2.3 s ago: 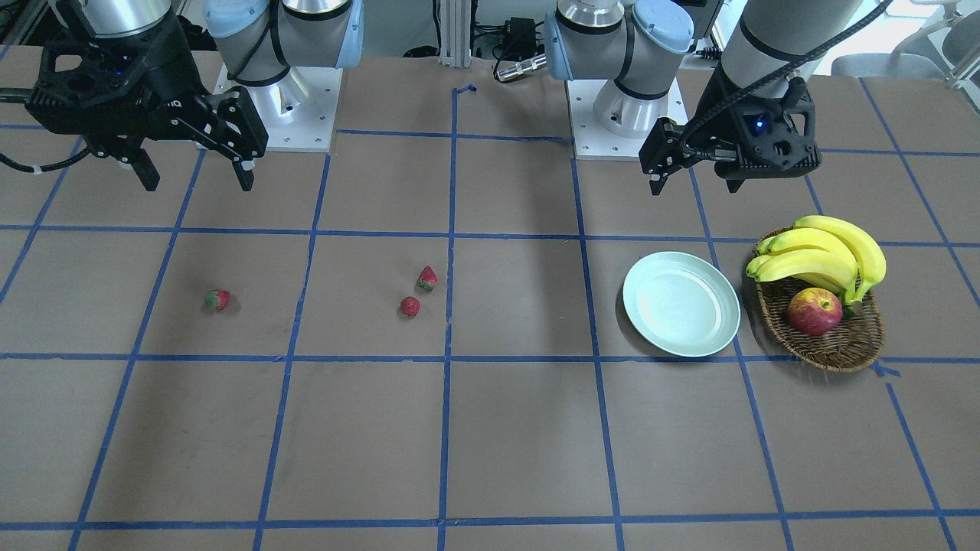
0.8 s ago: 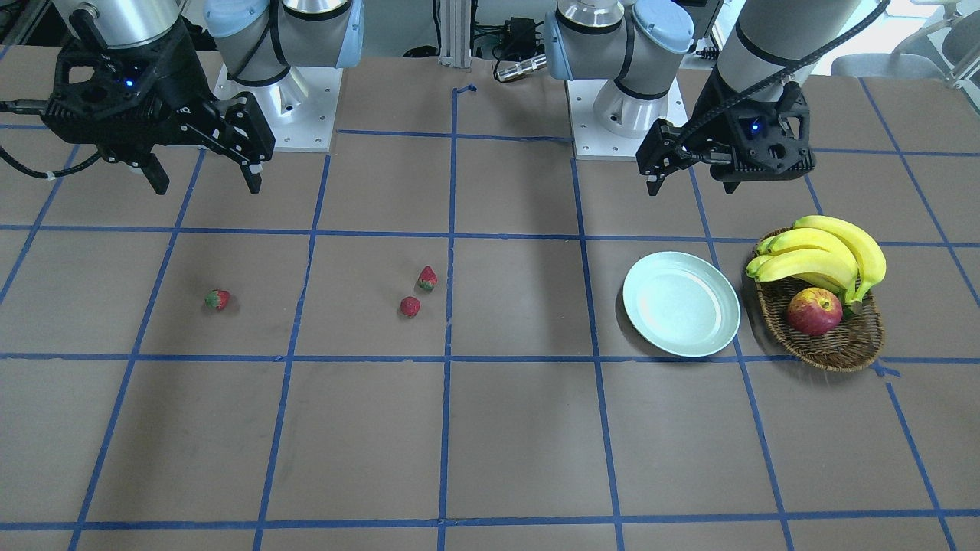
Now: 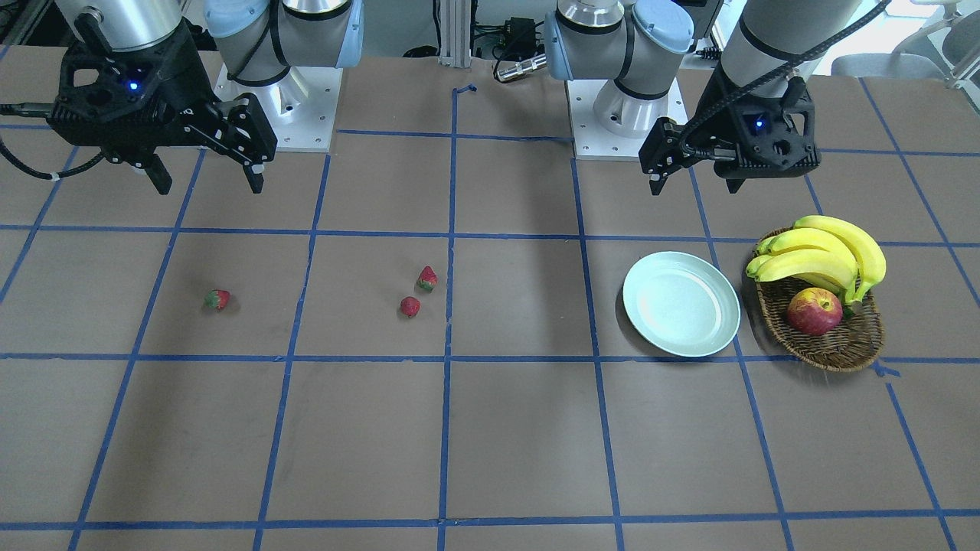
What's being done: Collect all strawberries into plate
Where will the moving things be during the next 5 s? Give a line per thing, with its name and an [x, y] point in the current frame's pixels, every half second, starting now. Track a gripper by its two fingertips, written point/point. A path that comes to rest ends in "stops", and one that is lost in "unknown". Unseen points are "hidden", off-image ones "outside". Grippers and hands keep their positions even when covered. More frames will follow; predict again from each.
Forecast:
robot's right gripper: [257, 188]/[172, 189] [279, 207]/[201, 206] [416, 279]/[354, 267] [444, 292]/[397, 270] [442, 290]/[399, 268] [446, 287]/[403, 268] [438, 286]/[417, 277] [472, 288]/[455, 284] [528, 289]/[511, 288] [534, 293]/[504, 292] [464, 290]/[409, 287]

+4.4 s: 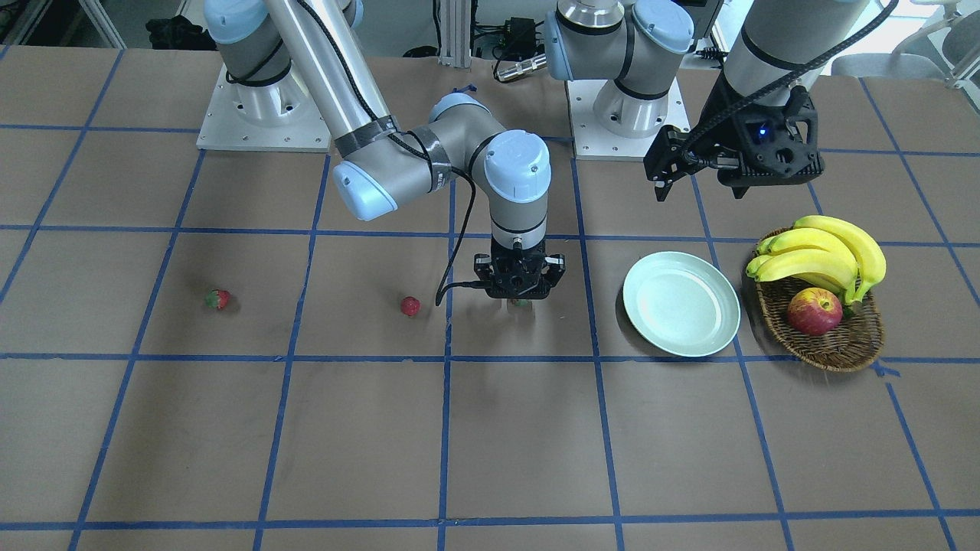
red strawberry: [409, 306] [409, 306] [409, 306] [409, 306] [409, 306] hidden hidden hidden hidden hidden [488, 283]
robot's right gripper: [531, 293]/[508, 293] [487, 289]/[433, 287] [409, 292]/[356, 289] [416, 299]/[364, 297] [430, 301]/[378, 300] [429, 305]/[388, 304] [424, 306]/[406, 306] [483, 286]/[464, 285] [501, 281]/[483, 280] [516, 285]/[466, 280] [381, 293]/[323, 281]

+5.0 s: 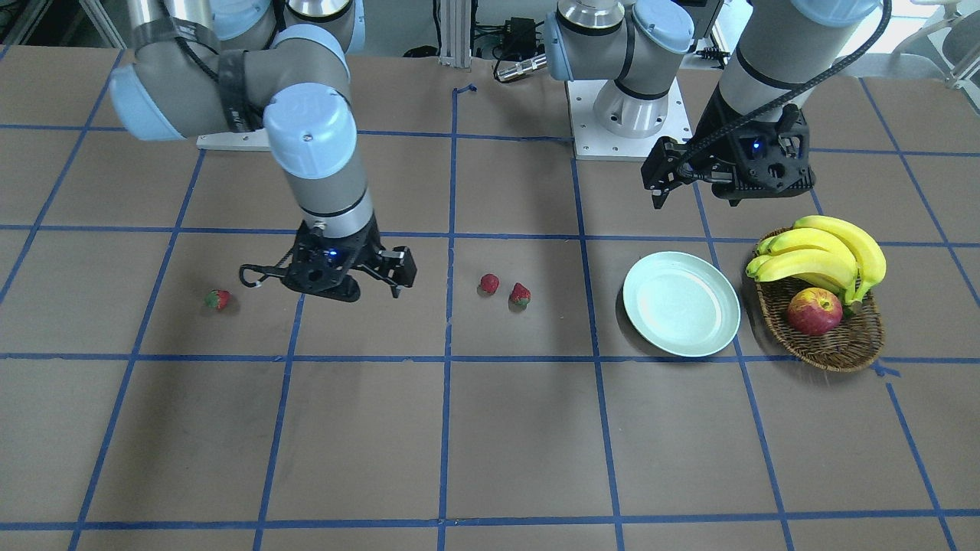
red strawberry with green top: [217, 300] [217, 300] [217, 300] [217, 300] [217, 300] [235, 300] [255, 301] [268, 302] hidden hidden hidden
robot's right gripper: [393, 292]/[336, 281] [249, 304]/[190, 287] [236, 303]/[183, 290] [242, 306]/[194, 296] [245, 309]/[203, 300] [239, 308]/[212, 303] [233, 307]/[215, 304] [342, 308]/[322, 305] [473, 304]/[453, 302] [499, 312]/[480, 311] [507, 315]/[478, 314]

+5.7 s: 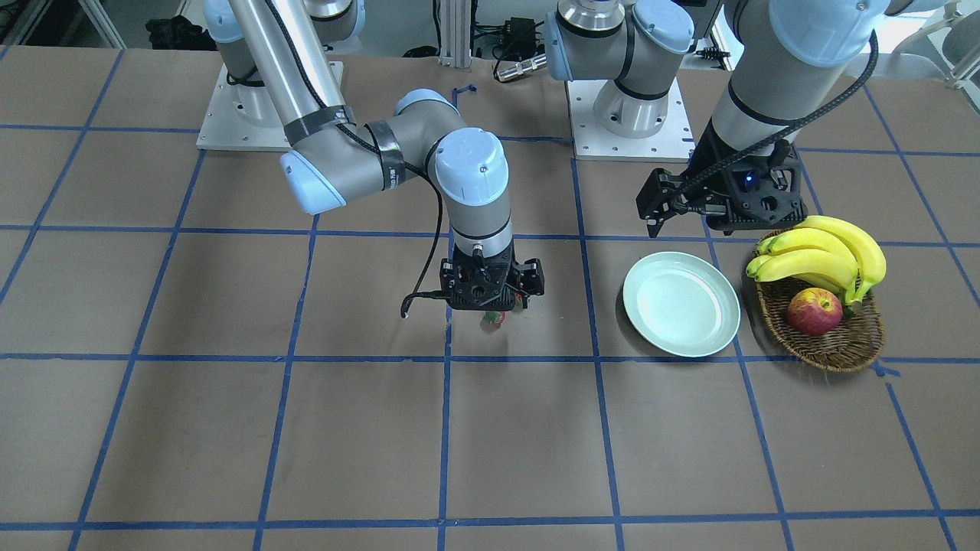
red strawberry: [519, 295] [519, 295] [519, 295] [519, 295] [519, 295] [519, 295] [522, 299] [525, 303] [560, 309] [619, 316] [678, 323]
robot's left gripper: [721, 230]/[653, 233] [710, 235]/[644, 238] [643, 263]/[584, 260] [592, 287]/[538, 282] [567, 298]/[515, 294] [552, 300]/[509, 298] [548, 295]/[509, 293] [531, 295]/[512, 294] [557, 307]/[540, 307] [653, 321]/[635, 323] [691, 319]/[673, 321]
robot's right gripper: [521, 303]/[468, 301] [422, 287]/[361, 287] [293, 221]/[214, 225] [262, 188]/[176, 195] [264, 199]/[180, 202] stops

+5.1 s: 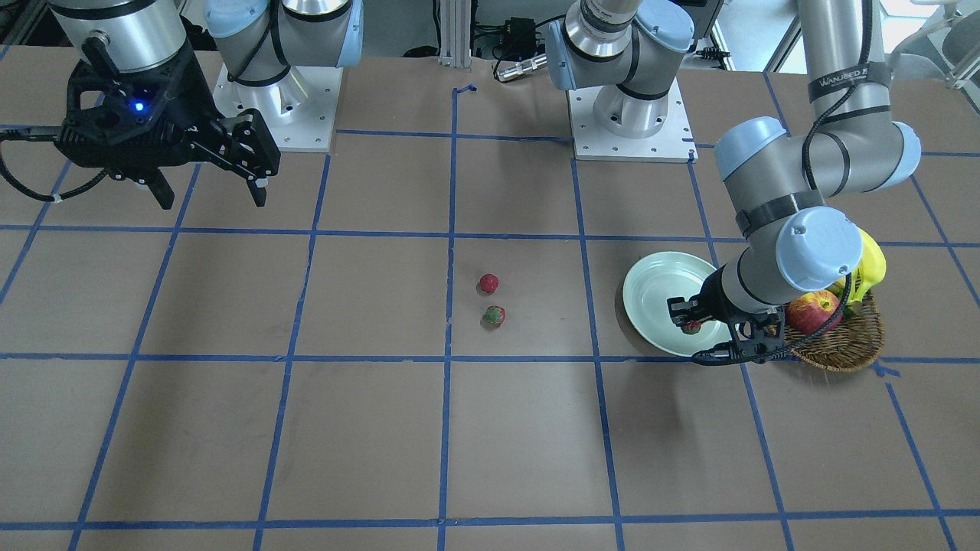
red strawberry: [691, 324] [687, 322] [684, 320] [672, 322] [660, 323] [652, 324] stops
red strawberry with green top: [493, 317] [493, 317] [493, 317] [493, 317] [493, 317] [493, 317] hidden hidden hidden [675, 315] [683, 318]
robot's left gripper: [695, 319]/[677, 321] [705, 315]/[688, 317] [714, 308]/[678, 312] [719, 310]/[665, 319] [635, 307]/[580, 318] [544, 311]/[490, 316] [521, 318]/[472, 317] [507, 319]/[472, 318] [508, 323]/[490, 323] [626, 323]/[606, 324] [707, 303]/[689, 305]

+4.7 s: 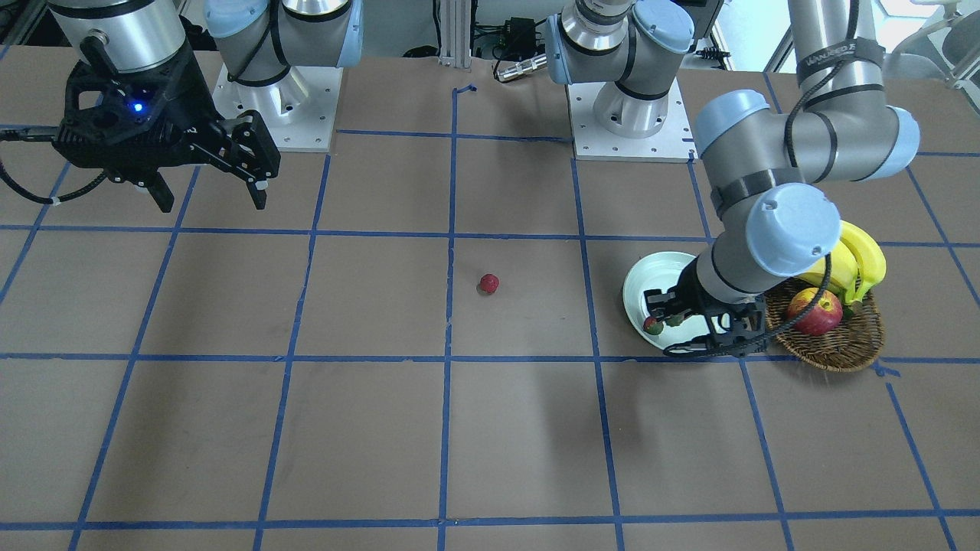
red strawberry with green top: [675, 315] [687, 319] [699, 323] [706, 325] stops
robot's left gripper: [675, 315]/[655, 317] [707, 299]/[689, 301] [713, 298]/[683, 301] [706, 306]/[652, 312] [582, 295]/[527, 303] [527, 291]/[476, 296] [515, 286]/[469, 290] [508, 285]/[471, 288] [499, 290]/[482, 291] [564, 309]/[546, 313] [672, 312]/[653, 315]

